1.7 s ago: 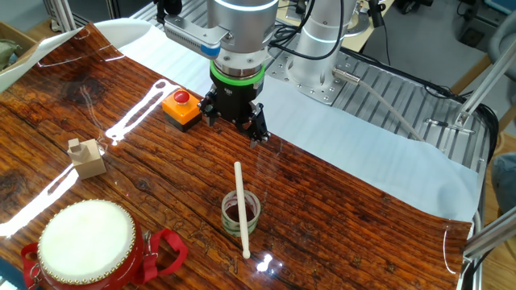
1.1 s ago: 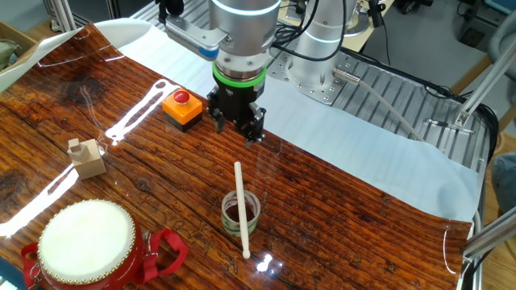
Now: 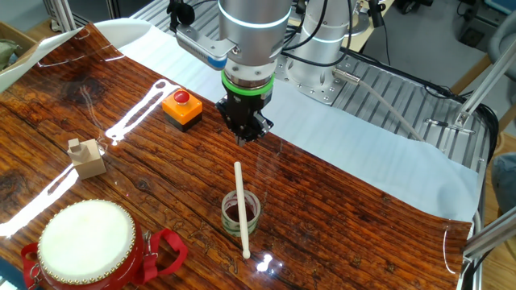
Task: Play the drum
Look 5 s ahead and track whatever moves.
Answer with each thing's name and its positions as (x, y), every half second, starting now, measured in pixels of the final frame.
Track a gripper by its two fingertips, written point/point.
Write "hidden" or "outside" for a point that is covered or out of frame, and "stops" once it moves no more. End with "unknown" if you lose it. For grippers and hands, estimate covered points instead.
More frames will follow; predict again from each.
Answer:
black robot gripper: (238, 143)/(242, 146) (241, 144)/(245, 146) (244, 145)/(248, 147) (247, 146)/(250, 148) (247, 147)/(251, 148) (247, 147)/(251, 148) (248, 147)/(251, 148) (246, 151)/(250, 152) (243, 157)/(247, 158) (237, 168)/(241, 169) (235, 177)/(239, 178)

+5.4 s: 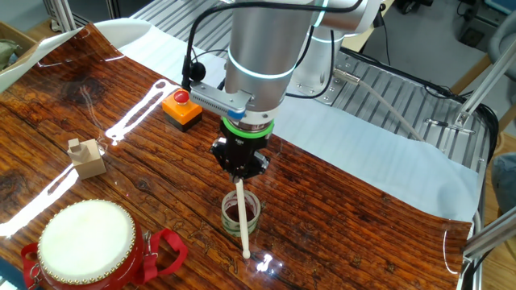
black robot gripper: (235, 181)/(239, 183) (228, 179)/(243, 185) (227, 179)/(244, 185) (227, 179)/(244, 185) (227, 177)/(244, 184) (228, 169)/(244, 175) (228, 172)/(244, 177) (227, 175)/(243, 180) stops

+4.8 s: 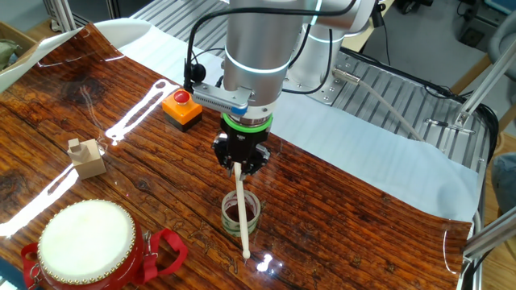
wooden drumstick: (242, 209) (242, 209) (242, 209) (240, 209) (232, 208) (225, 205) (223, 194) (220, 182) (187, 177) (154, 172) (130, 179)
black robot gripper: (229, 176)/(244, 180) (226, 177)/(246, 182) (225, 176)/(248, 182) (226, 178)/(247, 184) (230, 179)/(244, 184) (233, 178)/(242, 180) (233, 165)/(242, 167) (234, 151)/(243, 155) (205, 144)/(214, 148) (176, 136)/(185, 141) (156, 145)/(165, 150)

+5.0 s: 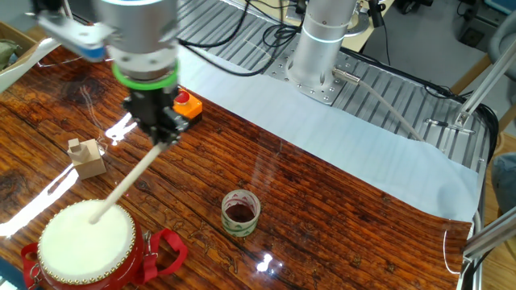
wooden drumstick: (130, 179) (112, 193) (114, 190) (117, 204) (117, 206) (118, 200) (134, 205) (163, 209) (195, 199) (216, 194) (227, 195)
black robot gripper: (156, 145)/(165, 150) (140, 160)/(148, 166) (142, 158)/(150, 164) (145, 172)/(153, 178) (148, 174)/(155, 180) (149, 166)/(157, 172) (157, 169)/(165, 174) (178, 169)/(187, 173) (206, 161)/(215, 164) (224, 160)/(233, 162) (233, 165)/(242, 167)

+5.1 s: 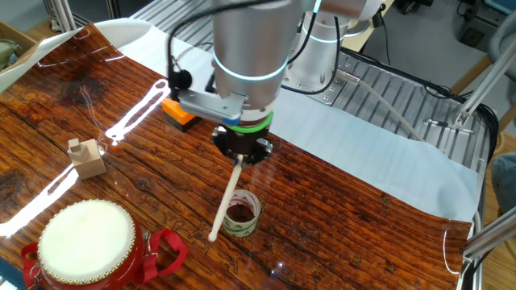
wooden drumstick: (228, 195) (233, 198) (236, 200) (235, 203) (234, 206) (234, 208) (238, 209) stops
black robot gripper: (234, 165)/(243, 168) (239, 169)/(248, 172) (242, 172)/(251, 175) (242, 175)/(250, 178) (241, 178)/(250, 181) (241, 181)/(250, 184) (242, 182)/(254, 186) (241, 181)/(261, 187) (240, 178)/(261, 184) (246, 159)/(259, 163) (237, 148)/(243, 150)

